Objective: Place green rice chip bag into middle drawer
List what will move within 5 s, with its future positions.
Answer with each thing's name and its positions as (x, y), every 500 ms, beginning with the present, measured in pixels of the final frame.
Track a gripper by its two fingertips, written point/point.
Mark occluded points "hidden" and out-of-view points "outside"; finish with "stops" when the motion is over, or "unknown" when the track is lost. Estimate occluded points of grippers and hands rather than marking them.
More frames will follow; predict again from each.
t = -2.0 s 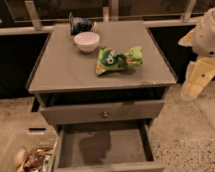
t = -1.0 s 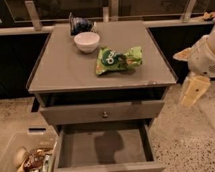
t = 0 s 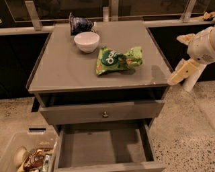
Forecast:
green rice chip bag: (118, 60) (118, 60) (118, 60) (118, 60) (118, 60) (118, 60) (118, 60) (117, 59) (116, 58) (115, 57) (115, 56)
robot gripper with yellow fingers: (177, 38)/(170, 83) (174, 37)/(166, 79) (172, 38)/(164, 79) (156, 32)/(152, 73) (138, 23)/(139, 63) (125, 28)/(128, 65) (120, 36)/(124, 69) (119, 39)/(123, 67) (119, 44)/(122, 64) (119, 49)/(121, 60) (119, 50)/(120, 59)

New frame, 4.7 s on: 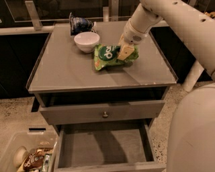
green rice chip bag: (115, 56) (115, 56) (118, 59) (123, 65) (127, 70) (128, 71) (129, 81) (130, 92) (132, 99) (135, 108) (137, 117)
robot gripper with yellow fingers: (119, 50)/(120, 59) (119, 50)/(120, 59) (122, 54)/(124, 64) (127, 61)/(129, 72) (132, 67)/(134, 81) (133, 68)/(135, 83) (136, 75)/(138, 90) (138, 83)/(140, 97) (140, 91)/(141, 104) (142, 102)/(143, 113) (144, 113)/(144, 122)

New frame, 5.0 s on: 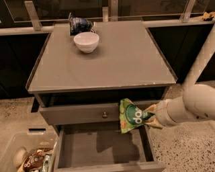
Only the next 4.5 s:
green rice chip bag: (137, 117) (138, 122) (139, 128) (140, 135) (140, 146) (138, 151) (132, 148) (127, 146) (125, 146) (125, 146)
robot gripper with yellow fingers: (144, 113)/(144, 122) (145, 118)/(145, 128) (146, 124)/(146, 135) (146, 132)/(146, 142) (146, 142)/(146, 152) (144, 147)/(144, 157) (138, 144)/(138, 153) (133, 142)/(133, 151) (131, 142)/(131, 150) (131, 142)/(131, 151)

